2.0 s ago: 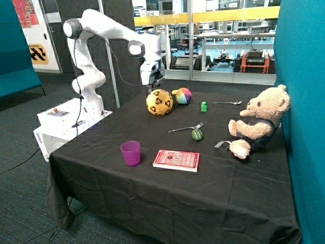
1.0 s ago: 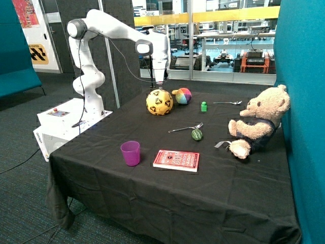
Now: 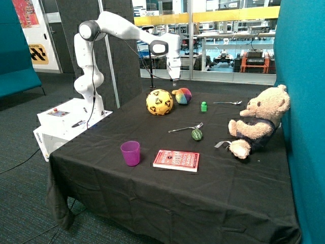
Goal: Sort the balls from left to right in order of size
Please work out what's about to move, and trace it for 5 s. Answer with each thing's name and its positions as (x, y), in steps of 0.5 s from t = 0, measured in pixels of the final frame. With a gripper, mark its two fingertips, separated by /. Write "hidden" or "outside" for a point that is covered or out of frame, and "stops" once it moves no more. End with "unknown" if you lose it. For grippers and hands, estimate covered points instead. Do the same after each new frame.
rainbow soft ball: (183, 96) (183, 96) (183, 96) (183, 96) (183, 96) (183, 96) (183, 96) (183, 97) (182, 96) (181, 93) (179, 89)
gripper: (174, 85)/(173, 82) (177, 86)/(175, 83) (179, 86)/(178, 85) (182, 88)/(180, 86) (183, 90)/(181, 88) (185, 91)/(182, 89) (186, 94)/(182, 91) (184, 94)/(183, 93) (183, 94)/(182, 93) (182, 91)/(182, 91) (180, 87)/(180, 87)

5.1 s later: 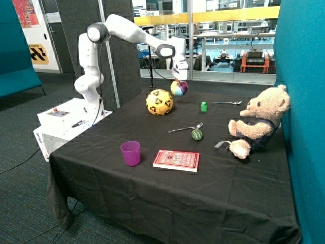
rainbow soft ball: (179, 88) (176, 84) (172, 82) (167, 84) (160, 87) (156, 94) (151, 100) (147, 106) (146, 110) (146, 113) (146, 115)
gripper: (179, 85)/(179, 85) (176, 80)/(176, 80) (172, 79)/(172, 79) (166, 81)/(166, 81) (160, 84)/(160, 84) (153, 92)/(153, 92) (148, 97)/(148, 97) (146, 103)/(146, 103) (144, 108)/(144, 108) (145, 111)/(145, 111) (145, 112)/(145, 112)

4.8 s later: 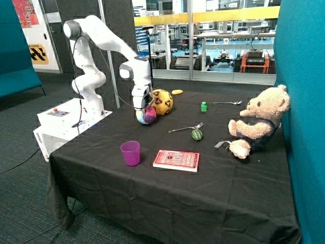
gripper: (145, 112)/(145, 111) (144, 113)/(145, 112) (144, 114)/(147, 110) (144, 112)/(147, 108) (144, 110)/(146, 105) (146, 105)/(148, 101) (152, 98)/(153, 94) (157, 90)/(156, 87) (162, 85)/(158, 82) stops

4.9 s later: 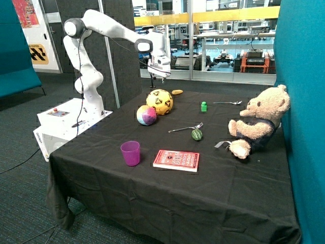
gripper: (162, 82)/(157, 81) (160, 83)/(154, 82) (157, 84)/(152, 83) (156, 88)/(151, 86) (157, 90)/(151, 88) (157, 91)/(151, 90) (159, 93)/(153, 91) (159, 94)/(154, 92) (158, 96)/(153, 94) stops

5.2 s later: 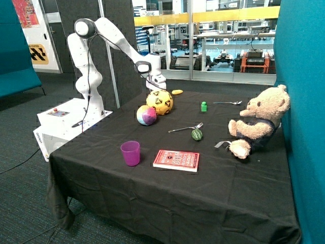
small yellow ball: hidden hidden hidden hidden (158, 90) (161, 84) (164, 81) (165, 80) (163, 81) (159, 83) (153, 86)
gripper: (159, 98)/(154, 96) (158, 97)/(156, 96) (159, 97)/(157, 96) (159, 94)/(158, 94) (160, 89)/(160, 89) (163, 83)/(163, 83) (165, 81)/(165, 81) (166, 78)/(166, 78) (164, 80)/(164, 80) (160, 81)/(161, 81) (154, 84)/(154, 84)

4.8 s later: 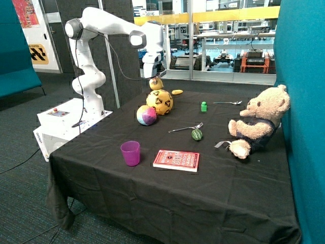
small yellow ball: (156, 84) (149, 90) (143, 96) (138, 102) (138, 110) (139, 116) (139, 121) (139, 125) (136, 127) stops
gripper: (157, 83)/(157, 83) (150, 87)/(150, 86) (143, 92)/(143, 92) (138, 101)/(138, 101) (138, 109)/(138, 109) (140, 116)/(140, 116) (140, 121)/(140, 121) (138, 124)/(138, 124) (136, 126)/(136, 126) stops

